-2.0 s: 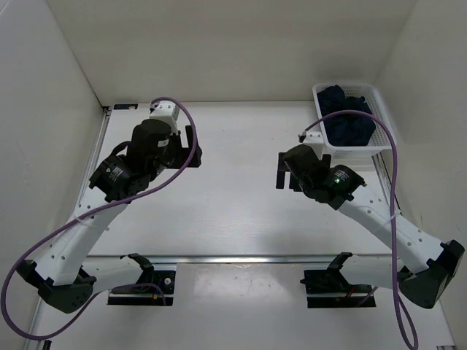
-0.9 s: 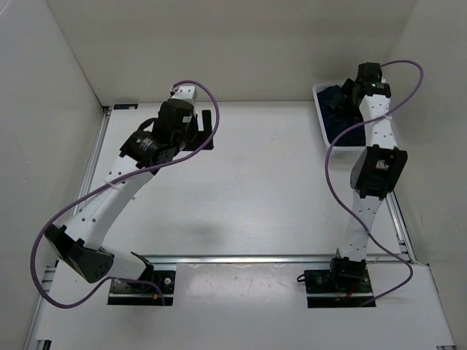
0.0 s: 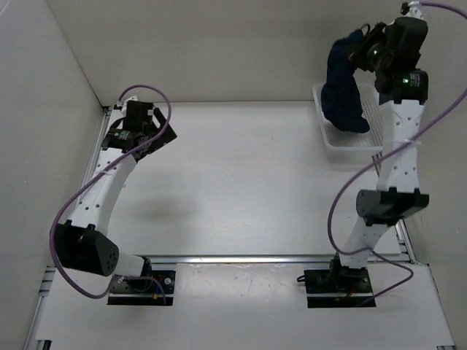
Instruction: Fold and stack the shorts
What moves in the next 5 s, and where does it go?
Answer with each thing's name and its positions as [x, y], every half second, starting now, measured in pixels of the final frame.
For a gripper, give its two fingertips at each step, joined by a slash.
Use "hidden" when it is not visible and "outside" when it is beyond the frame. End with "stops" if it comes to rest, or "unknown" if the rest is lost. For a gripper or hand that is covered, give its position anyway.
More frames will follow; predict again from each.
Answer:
navy blue shorts: [343, 86] [241, 195] [235, 201] [235, 201] [234, 197] [228, 181] [213, 147] [257, 173] [256, 172] [252, 169] [252, 169]
robot's left gripper: [150, 150]/[172, 136] [128, 160]/[148, 144] [157, 175]/[177, 163] [185, 171]/[203, 164] [196, 168]/[197, 168] [191, 111]/[192, 111] [254, 104]/[255, 104] [224, 144]/[241, 138] [180, 190]/[200, 180] [195, 182]/[195, 182] [181, 184]/[200, 175]
robot's right gripper: [348, 48]/[348, 48] [227, 152]/[247, 148] [257, 155]/[268, 154] [239, 172]/[260, 171] [228, 196]/[232, 195] [239, 138]/[239, 138] [289, 125]/[289, 125] [299, 175]/[308, 178] [293, 201]/[311, 213] [300, 196]/[300, 196] [302, 188]/[302, 188]

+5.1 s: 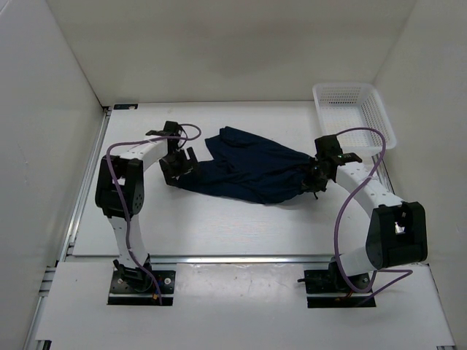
navy blue shorts: [252, 169] [253, 163] [253, 121] [248, 162] [244, 173] [244, 173] [243, 173] [243, 173] [244, 149] [243, 122] [240, 162]
robot's left gripper: [181, 187]/[200, 178] [187, 178]/[187, 178] [146, 88]/[146, 88] [165, 179]/[165, 179] [169, 171]/[169, 171] [170, 171]/[170, 171] [169, 172]/[169, 172] [168, 172]/[168, 172] [167, 163]/[167, 163] [158, 63]/[158, 63] [155, 167]/[155, 167]
robot's right gripper: [302, 189]/[302, 189] [304, 187]/[304, 187] [311, 95]/[311, 95] [300, 156]/[307, 159] [298, 181]/[313, 187] [260, 220]/[279, 223] [265, 222]/[282, 228] [264, 215]/[278, 226] [272, 201]/[272, 201] [327, 63]/[327, 63] [304, 182]/[304, 182]

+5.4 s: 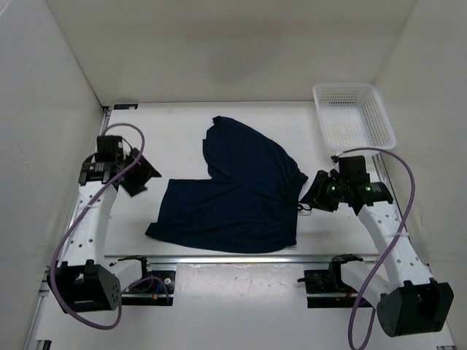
navy blue shorts: [237, 197] [237, 197] [237, 197] [230, 196] [219, 188] [219, 185] [219, 184] [226, 185] [237, 187] [245, 187] [250, 182]
robot's left gripper: [148, 187]/[160, 176] [188, 145]/[198, 142] [198, 155]/[213, 151] [202, 155]/[202, 155] [181, 146]/[181, 146] [161, 152]/[180, 142] [154, 210]/[173, 196] [159, 208]/[176, 194] [171, 227]/[186, 215] [183, 223]/[183, 223] [166, 206]/[186, 195]
robot's right gripper: [301, 201]/[309, 204] [291, 178]/[298, 181] [292, 164]/[308, 167] [297, 172]/[297, 172] [291, 149]/[291, 149] [274, 145]/[287, 148] [277, 205]/[294, 213] [283, 199]/[283, 199] [310, 214]/[310, 214] stops

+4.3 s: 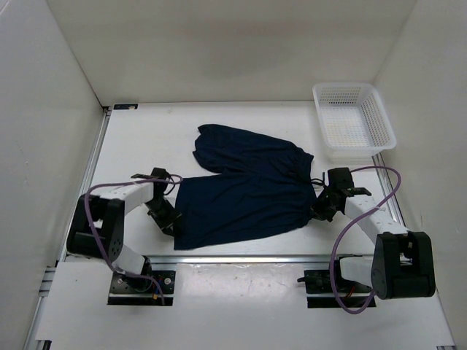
navy blue shorts: [244, 189] [249, 183] [250, 182] [250, 178] [253, 185] [254, 179] [262, 169] [264, 170] [264, 171] [255, 182] [246, 193]
robot's left gripper: [177, 236]/[183, 232] [175, 202]/[186, 196] [165, 222]/[185, 209] [183, 206]/[183, 206] [169, 198]/[169, 198] [173, 162]/[173, 162] [207, 119]/[215, 115] [185, 148]/[206, 139] [197, 178]/[217, 173] [211, 171]/[211, 171] [174, 204]/[174, 204]
robot's right gripper: [310, 214]/[310, 214] [309, 215]/[309, 215] [309, 216]/[309, 216] [309, 215]/[309, 215] [308, 222]/[308, 222] [316, 222]/[317, 222] [322, 187]/[330, 194] [326, 189]/[340, 201] [312, 193]/[328, 206] [310, 195]/[311, 196] [302, 213]/[304, 214]

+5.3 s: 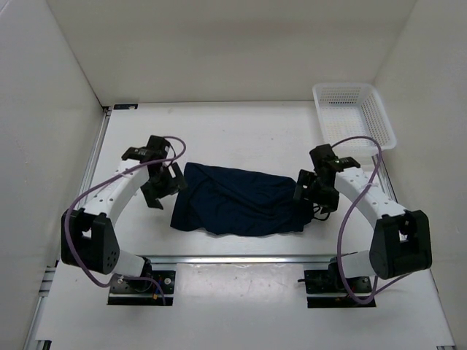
navy blue shorts: [240, 201] [240, 201] [240, 201] [240, 201] [238, 199] [229, 193] [228, 192] [230, 192] [241, 192] [250, 188] [239, 186]
robot's left gripper: [164, 207]/[185, 196] [183, 169]/[204, 163] [197, 168]/[197, 168] [181, 167]/[201, 162] [187, 166]/[187, 166] [171, 149]/[191, 144] [159, 150]/[182, 144] [156, 174]/[179, 167] [160, 187]/[181, 180] [191, 195]/[191, 195] [194, 194]/[194, 194]
robot's right gripper: [297, 204]/[321, 211] [299, 188]/[315, 193] [306, 191]/[306, 191] [308, 189]/[308, 189] [310, 187]/[310, 187] [310, 166]/[323, 170] [290, 201]/[312, 208] [284, 206]/[290, 208] [305, 196]/[307, 197] [304, 172]/[306, 172] [262, 165]/[264, 164]

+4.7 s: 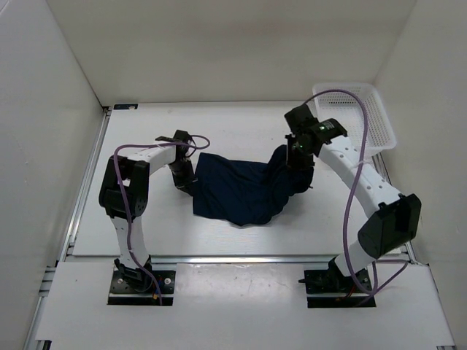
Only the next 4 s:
navy blue shorts: [250, 187] [231, 186] [224, 187] [223, 188] [222, 188] [215, 188] stops
robot's left gripper: [193, 194]/[193, 194] [193, 194]/[193, 194] [161, 184]/[173, 178] [196, 155]/[219, 153] [211, 171]/[212, 171] [186, 166]/[194, 164] [176, 163]/[185, 161] [183, 197]/[183, 197] [169, 176]/[187, 172]
robot's right gripper: [291, 169]/[293, 169] [235, 162]/[237, 161] [235, 170]/[246, 169] [274, 190]/[286, 191] [278, 186]/[292, 187] [279, 186]/[292, 187] [277, 190]/[278, 190] [240, 202]/[240, 202] [239, 187]/[255, 185]

